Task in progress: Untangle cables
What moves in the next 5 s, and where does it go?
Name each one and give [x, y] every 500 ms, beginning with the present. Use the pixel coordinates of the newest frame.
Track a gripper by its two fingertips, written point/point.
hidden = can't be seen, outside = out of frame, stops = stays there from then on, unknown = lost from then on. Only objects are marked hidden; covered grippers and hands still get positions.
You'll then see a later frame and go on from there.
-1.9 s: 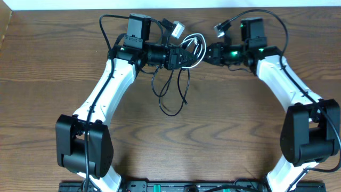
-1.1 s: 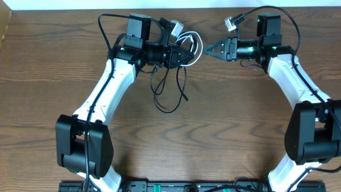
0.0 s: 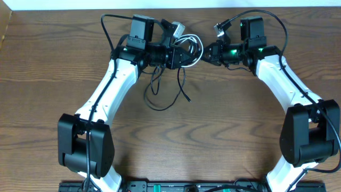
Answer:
robot's right gripper: [196, 56]/[196, 56] [214, 67]/[214, 67] [208, 58]/[213, 60] [210, 47]/[212, 50] [203, 48]/[205, 51] [201, 51]/[202, 52] [198, 53]/[199, 54] [206, 49]/[208, 52] [204, 50]/[206, 53] [204, 51]/[206, 54] [200, 53]/[203, 56]

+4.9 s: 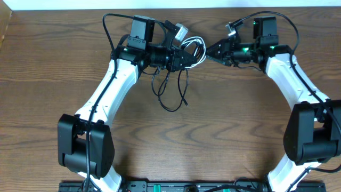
black cable: [176, 76] [174, 76] [167, 80] [153, 87] [145, 93] [150, 90] [153, 89] stops
white cable: [194, 50] [193, 51] [191, 57] [196, 64] [211, 68] [218, 71] [221, 73] [217, 73] [209, 71] stops
robot's left gripper: [195, 58]/[196, 59] [195, 58]/[196, 59] [183, 57]/[184, 57] [168, 62]/[170, 62] [150, 66]/[151, 66] [143, 68]/[150, 69] [137, 68]/[156, 69] [144, 71]/[161, 71] [149, 65]/[160, 65] [147, 70]/[158, 70] [153, 71]/[154, 71]
robot's right gripper: [203, 52]/[205, 55] [194, 55]/[194, 55] [208, 70]/[208, 70] [229, 74]/[229, 74] [256, 72]/[256, 72] [282, 75]/[282, 75] [283, 75]/[283, 75] [259, 67]/[277, 72] [242, 56]/[263, 58] [217, 55]/[236, 55] [189, 68]/[203, 65]

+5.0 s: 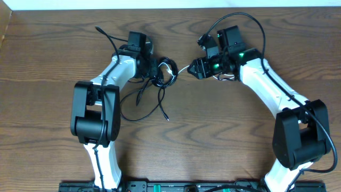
black cable: [153, 88] [152, 87] [154, 88] [156, 89] [158, 84] [159, 80] [161, 79] [161, 79] stops
white cable: [207, 70] [205, 70] [200, 70] [195, 70] [179, 67] [172, 65] stops
robot's left gripper: [153, 71]/[154, 71] [143, 68]/[148, 65] [144, 74]/[152, 71] [153, 73]/[154, 73] [145, 63]/[145, 62] [146, 62]/[147, 62] [146, 68]/[146, 67] [144, 69]/[145, 68] [149, 68]/[149, 68] [145, 67]/[145, 67] [141, 69]/[142, 69]
robot's right gripper: [189, 68]/[203, 65] [178, 72]/[188, 70] [166, 82]/[176, 82] [166, 83]/[173, 82] [164, 71]/[172, 69] [163, 79]/[173, 75] [160, 82]/[172, 77] [158, 83]/[170, 77] [158, 80]/[166, 76] [167, 77]/[167, 77] [171, 65]/[171, 65]

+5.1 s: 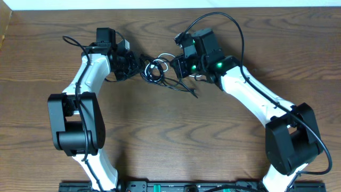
black cable: [161, 76] [163, 81] [166, 82] [167, 82] [168, 83] [168, 84] [165, 82] stops
robot's left gripper: [141, 69]/[142, 69] [142, 69]/[142, 69] [150, 67]/[151, 67] [154, 65]/[155, 65] [150, 70]/[150, 69] [150, 81]/[150, 81] [144, 81]/[156, 62] [127, 77]/[140, 65] [133, 74]/[148, 76] [141, 79]/[150, 88] [146, 78]/[154, 88]
robot's right gripper: [171, 63]/[171, 63] [194, 35]/[194, 35] [196, 47]/[204, 46] [186, 68]/[194, 65] [162, 92]/[169, 82] [169, 92]/[175, 83] [180, 88]/[190, 83] [186, 91]/[196, 87] [200, 85]/[211, 83] [203, 83]/[216, 81] [202, 83]/[218, 81]

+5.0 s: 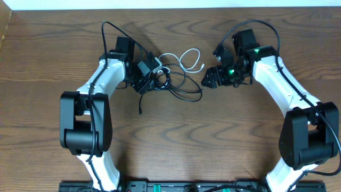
black cable: [165, 82] [165, 82] [165, 82] [171, 84] [173, 84] [175, 88] [180, 97] [181, 98] [181, 98] [181, 92] [179, 84]
robot's left gripper: [146, 78]/[154, 88] [151, 70]/[159, 81] [136, 65]/[138, 66] [144, 87]/[145, 87] [151, 69]/[153, 70] [152, 82]/[153, 82] [161, 100]/[164, 101] [160, 92]/[169, 95] [159, 101]/[169, 113] [163, 101]/[168, 110] [166, 107]/[167, 108]
robot's right gripper: [202, 83]/[218, 81] [204, 84]/[220, 82] [206, 83]/[222, 82] [206, 86]/[223, 85] [218, 86]/[234, 87] stops

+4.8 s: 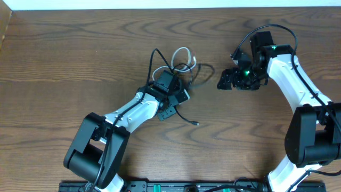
black cable: [180, 88] [177, 77] [175, 66] [175, 66] [174, 68] [174, 70] [173, 72] [174, 76] [182, 83] [189, 92] [191, 94]
white cable: [175, 67] [171, 64] [168, 64] [167, 65] [166, 65] [166, 66] [165, 68] [163, 73] [163, 79] [172, 89] [175, 94]
robot's left gripper: [166, 107]/[167, 108] [169, 97]/[169, 98] [158, 73]/[159, 74] [161, 69]/[161, 69] [161, 69]/[161, 70] [161, 69]/[161, 70] [161, 68]/[161, 68] [146, 63]/[146, 63] [144, 62]/[146, 62] [162, 62]/[165, 61] [170, 72]/[185, 86]
robot's right gripper: [218, 86]/[236, 87] [217, 85]/[231, 85] [217, 70]/[219, 71] [203, 63]/[207, 67] [187, 57]/[192, 63] [182, 64]/[186, 70] [183, 68]/[183, 68] [201, 72]/[201, 72] [208, 81]/[208, 81] [210, 84]/[210, 84] [212, 84]/[212, 84]

